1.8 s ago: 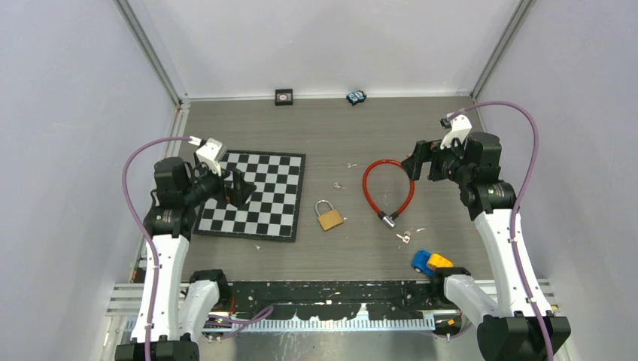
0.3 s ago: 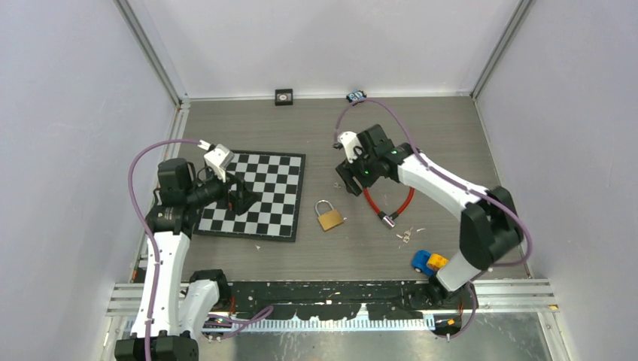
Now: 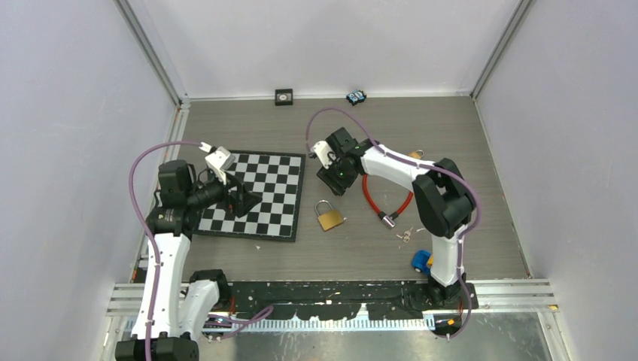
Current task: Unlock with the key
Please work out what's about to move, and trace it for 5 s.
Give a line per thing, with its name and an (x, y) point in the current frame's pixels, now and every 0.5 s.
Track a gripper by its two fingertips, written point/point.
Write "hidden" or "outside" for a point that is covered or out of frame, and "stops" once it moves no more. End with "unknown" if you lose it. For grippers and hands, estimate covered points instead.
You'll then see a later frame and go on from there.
small silver key: hidden hidden hidden (334, 186) (334, 182) (327, 168) (317, 157) (312, 151) stops
robot's left gripper: (243, 181)/(262, 197) (244, 182)/(262, 198) (244, 182)/(262, 198) (245, 183)/(263, 199) (246, 184)/(263, 200) (263, 175)/(277, 191) (298, 157)/(310, 175) (309, 154)/(317, 167) (314, 148)/(322, 163) (317, 150)/(320, 155) (318, 152)/(319, 155)
robot's right gripper: (336, 193)/(344, 182) (338, 193)/(344, 183) (337, 190)/(340, 183) (336, 184)/(336, 184) (336, 179)/(336, 179) (329, 163)/(329, 163) (318, 152)/(318, 152) (315, 145)/(315, 145) stops

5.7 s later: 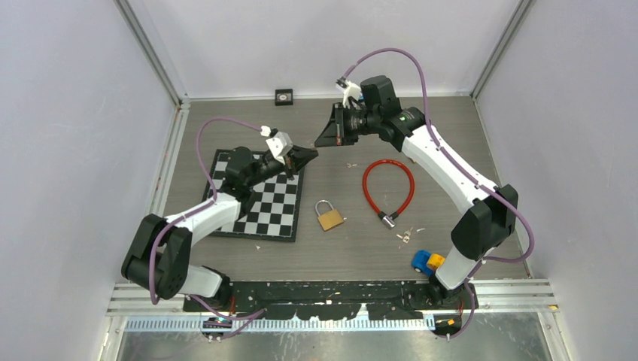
small silver key: (315, 149) (313, 155) (311, 174) (309, 192) (309, 197) (308, 200) (307, 200) (307, 200) (308, 200) (309, 201) (310, 205)
robot's left gripper: (317, 152)/(318, 152) (315, 156)/(315, 157) (308, 177)/(308, 178) (307, 198)/(307, 198) (307, 202)/(307, 202) stops
robot's right gripper: (317, 144)/(317, 144) (326, 151)/(328, 151) (328, 166)/(335, 161) (314, 187)/(316, 179) (310, 195)/(312, 189) (308, 197)/(310, 192) (308, 198)/(309, 196) (309, 196)/(309, 196) (310, 195)/(310, 194) (312, 199)/(316, 188) (313, 202)/(316, 192)

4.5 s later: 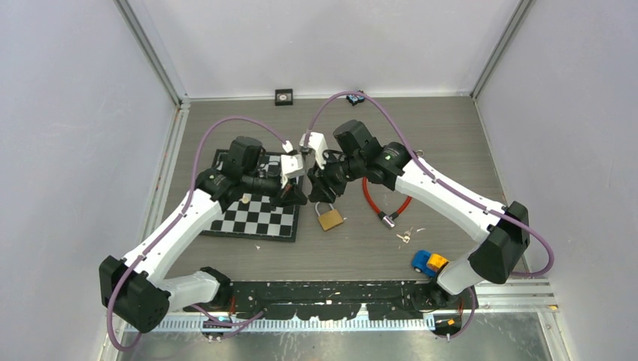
robot's right gripper: (312, 199)/(316, 188) (313, 202)/(316, 191) (311, 204)/(312, 197) (311, 204)/(311, 199) (311, 205)/(312, 202) (311, 203)/(311, 203) (310, 204)/(311, 197) (312, 206)/(314, 194) (316, 197)/(318, 187) (309, 198)/(310, 189) (305, 199)/(306, 192)

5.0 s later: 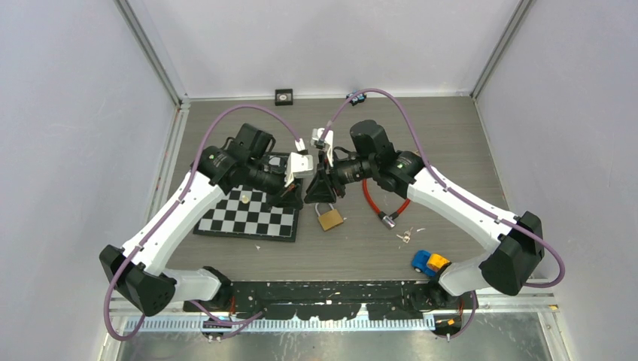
small silver key: (305, 202) (305, 203) (305, 203) (306, 203) (308, 202) (326, 188) (367, 167) (380, 168) stops
large brass padlock: (328, 215) (328, 215) (328, 215) (328, 215) (328, 215) (328, 215) (328, 215) (328, 216) (328, 219) (328, 221) (328, 231)
robot's left gripper: (304, 206)/(304, 207) (304, 207)/(304, 207) (304, 207)/(304, 207) (304, 206)/(304, 207) (305, 205)/(305, 206) (299, 190)/(303, 216) (312, 197)/(311, 222) (335, 199)/(318, 219) (339, 212)/(318, 227) (338, 214)/(321, 223) (334, 222)/(321, 236)
robot's right gripper: (305, 199)/(307, 192) (306, 200)/(306, 195) (306, 201)/(307, 197) (308, 200)/(308, 200) (309, 199)/(309, 199) (331, 184)/(331, 184) (378, 163)/(378, 163) (384, 163)/(384, 163) stops

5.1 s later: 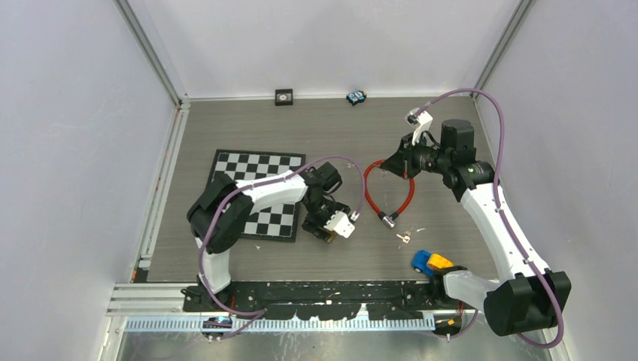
small silver key: (380, 170) (378, 175) (371, 191) (357, 208) (350, 215) (346, 214) (343, 208) (345, 206) (341, 208) (338, 217) (334, 220)
large brass padlock: (328, 232) (332, 227) (328, 216) (321, 225) (319, 228) (318, 226) (320, 214) stops
robot's left gripper: (334, 222)/(322, 237) (335, 213)/(328, 232) (330, 206)/(326, 225) (328, 215)/(318, 235) (327, 219)/(316, 239) (325, 218)/(315, 238) (325, 203)/(319, 223) (325, 212)/(318, 232) stops
robot's right gripper: (383, 164)/(383, 164) (382, 167)/(382, 167) (371, 189)/(371, 189) (360, 204)/(360, 204) (355, 210)/(355, 210) (350, 209)/(350, 209) (345, 204)/(345, 204) (351, 200)/(351, 200) (348, 205)/(348, 205) (346, 211)/(346, 211) (341, 211)/(341, 211)

